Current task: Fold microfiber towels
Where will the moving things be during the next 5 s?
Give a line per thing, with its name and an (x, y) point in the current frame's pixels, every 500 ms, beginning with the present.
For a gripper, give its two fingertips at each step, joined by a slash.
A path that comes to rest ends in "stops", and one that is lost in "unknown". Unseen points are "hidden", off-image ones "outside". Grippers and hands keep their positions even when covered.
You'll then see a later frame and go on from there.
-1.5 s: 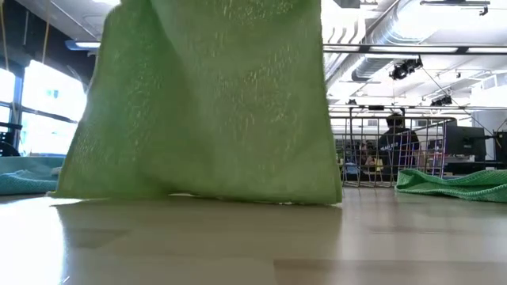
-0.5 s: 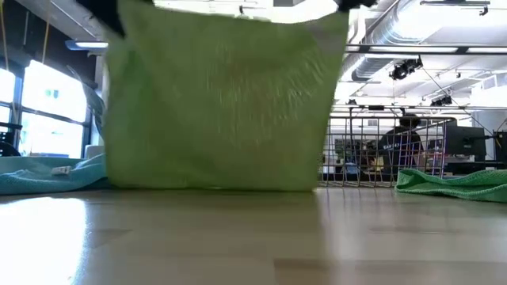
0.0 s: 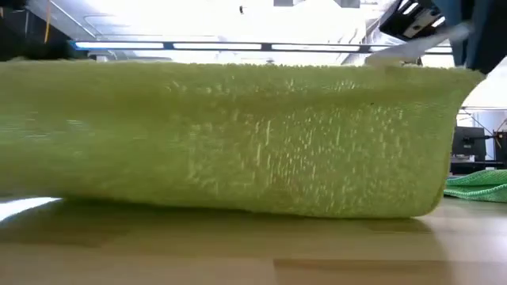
lime green terry towel: (230, 139) (213, 156) (196, 173) (184, 183) (182, 183) (178, 188) (176, 192) (176, 192) (186, 194) (196, 196) (196, 196)
robot's left gripper: outside outside (45, 169)/(45, 169) (73, 167)/(73, 167) (93, 160)/(93, 160) (98, 155)/(96, 156) (95, 152)/(84, 160) (73, 143)/(53, 147) (48, 185)/(36, 188) (77, 145)/(67, 140) (98, 149)/(89, 147)
robot's right gripper: (460, 78)/(460, 78) (341, 106)/(341, 106) (317, 151)/(317, 151) (308, 152)/(308, 152) (300, 148)/(300, 148) (299, 151)/(299, 148) (305, 155)/(305, 152) (322, 156)/(321, 153) (305, 189)/(308, 187) (338, 166)/(339, 165) (373, 141)/(386, 148)

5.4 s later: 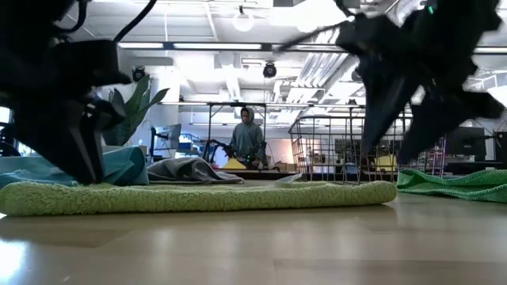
lime green terry towel: (196, 196) (195, 196) (194, 196) (194, 196) (196, 197) (217, 199) (238, 199) (246, 198) (279, 196) (329, 193) (352, 177)
robot's left gripper: (95, 174)/(87, 175) (101, 170)/(92, 169) (101, 165)/(91, 163) (101, 165)/(91, 164) (93, 167)/(82, 164) (84, 163)/(71, 160) (92, 203)/(80, 203) (104, 196)/(93, 194) (122, 190)/(113, 188) (68, 185)/(50, 177) (71, 167)/(52, 157)
robot's right gripper: (366, 160)/(398, 176) (353, 183)/(379, 210) (352, 188)/(364, 200) (360, 199)/(363, 202) (353, 183)/(382, 214) (380, 154)/(408, 191) (386, 177)/(412, 203) (361, 189)/(384, 212) (375, 204)/(376, 204) (422, 190)/(422, 190) (394, 120)/(394, 120)

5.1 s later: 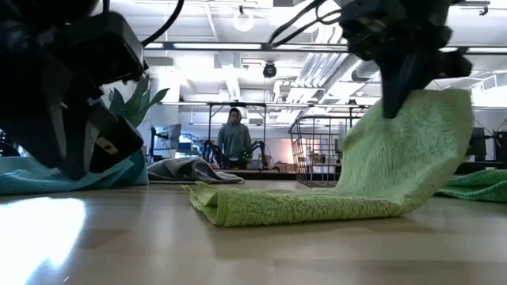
lime green terry towel: (353, 173) (340, 168) (321, 171) (305, 176) (303, 176) (299, 199) (299, 199) (299, 199) (304, 199) (325, 200) (341, 202)
robot's left gripper: (73, 159)/(55, 148) (67, 152)/(46, 141) (72, 156)/(51, 147) (76, 158)/(55, 150) (76, 159)/(55, 151) (113, 158)/(99, 152) (175, 139)/(171, 128) (163, 162)/(174, 136) (182, 188)/(205, 161) (231, 193)/(252, 170) (242, 189)/(253, 174)
robot's right gripper: (384, 122)/(384, 122) (329, 117)/(329, 117) (287, 140)/(287, 140) (264, 135)/(264, 135) (257, 127)/(271, 138) (269, 102)/(284, 124) (329, 132)/(330, 139) (366, 141)/(360, 134) (359, 135)/(352, 125) (318, 123)/(317, 122) (311, 62)/(311, 86)

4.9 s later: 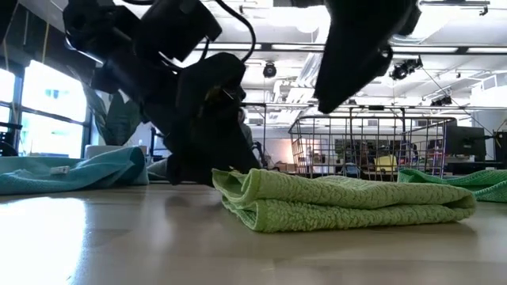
lime green terry towel: (341, 202) (341, 202) (339, 201) (337, 199) (318, 193) (327, 147) (364, 77) (370, 88) (368, 120) (387, 126) (391, 136)
robot's left gripper: (243, 188)/(256, 172) (238, 191)/(246, 177) (237, 191)/(245, 177) (234, 192)/(241, 177) (225, 193)/(226, 172) (185, 82)/(160, 14) (211, 33)/outside (244, 76)/(240, 41) (237, 95)/(233, 67) (231, 101)/(226, 75) (230, 103)/(223, 79)
robot's right gripper: (317, 91)/(321, 107) (326, 143)/(312, 136) (334, 232)/(315, 198) (316, 243)/(303, 206) (313, 239)/(313, 237) (320, 130)/(320, 130) (345, 48)/(345, 48) (357, 75)/(357, 75) (347, 107)/(347, 107) (374, 112)/(374, 112) (382, 116)/(382, 116)

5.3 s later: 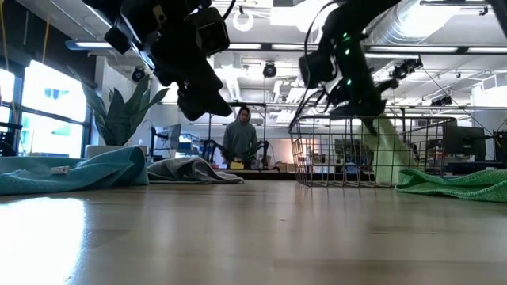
lime green terry towel: (387, 151) (358, 170) (359, 175) (359, 177) (359, 177) (359, 177) (359, 177) hidden hidden (359, 177) (359, 177)
darker green microfiber towel: (463, 185) (463, 185) (463, 185) (463, 185) (463, 185) (463, 185) (463, 185) (415, 169) (355, 149) (307, 137) (296, 135)
robot's left gripper: (228, 105)/(219, 81) (227, 106)/(218, 82) (225, 108)/(217, 85) (227, 111)/(222, 89) (237, 96)/(231, 70) (237, 98)/(233, 73) (238, 98)/(235, 76) (239, 87)/(222, 72) (280, 20)/outside (270, 41)/(281, 41) (247, 60)/(259, 68)
robot's right gripper: (374, 138)/(374, 138) (334, 161)/(337, 160) (324, 132)/(333, 131) (376, 92)/(382, 93) (478, 149)/(478, 146) (486, 189)/(483, 187) (478, 188)/(478, 188) (416, 131)/(416, 131) (332, 68)/(332, 68) (287, 49)/(287, 49) (285, 47)/(285, 47)

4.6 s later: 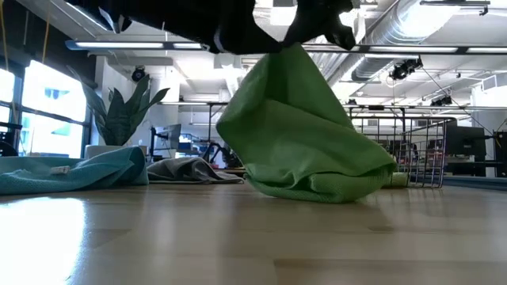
darker green microfiber towel: (299, 136) (295, 135) (295, 135) (286, 130) (266, 130) (218, 136) (228, 116) (201, 121) (214, 119) (232, 115) (233, 111)
robot's left gripper: (270, 43)/(281, 45) (242, 63)/(253, 73) (235, 84)/(245, 92) (253, 79)/(253, 79) (214, 15)/(214, 15) (164, 33)/(164, 33) outside outside outside outside outside
robot's right gripper: (283, 45)/(283, 45) (287, 49)/(287, 49) (287, 49)/(287, 49) (289, 50)/(289, 50) (297, 68)/(295, 71) (248, 91)/(245, 91) (219, 24)/(215, 25) (217, 6)/(216, 9) outside (277, 38)/(284, 42) (286, 62)/(294, 65)

